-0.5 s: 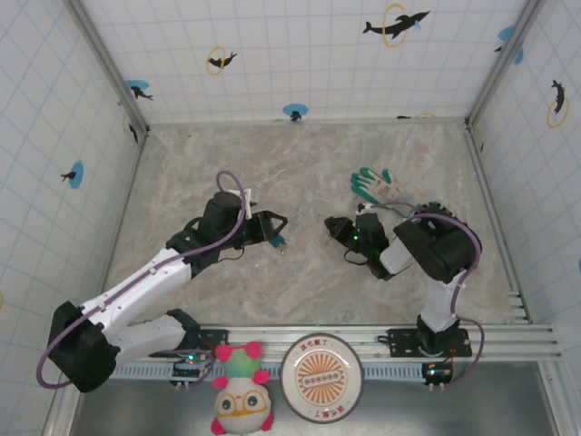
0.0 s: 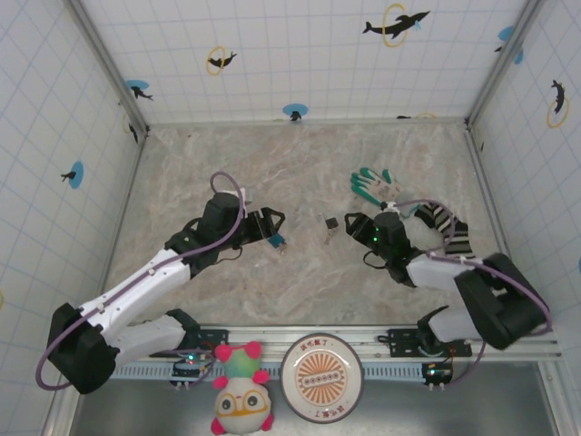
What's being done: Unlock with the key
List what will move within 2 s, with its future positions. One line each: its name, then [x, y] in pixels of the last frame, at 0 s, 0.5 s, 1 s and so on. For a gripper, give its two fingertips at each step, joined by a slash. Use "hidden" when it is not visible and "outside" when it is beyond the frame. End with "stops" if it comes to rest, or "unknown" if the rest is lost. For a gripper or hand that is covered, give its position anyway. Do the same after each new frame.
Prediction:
robot's left gripper: [261, 224]/[283, 217] [211, 220]/[241, 207] [153, 219]/[185, 207] [156, 213]/[186, 201] [165, 202]/[196, 195]
robot's right gripper: [347, 215]/[363, 225] [379, 210]/[410, 221] [416, 204]/[452, 215] [426, 204]/[460, 217] [424, 190]/[457, 201]

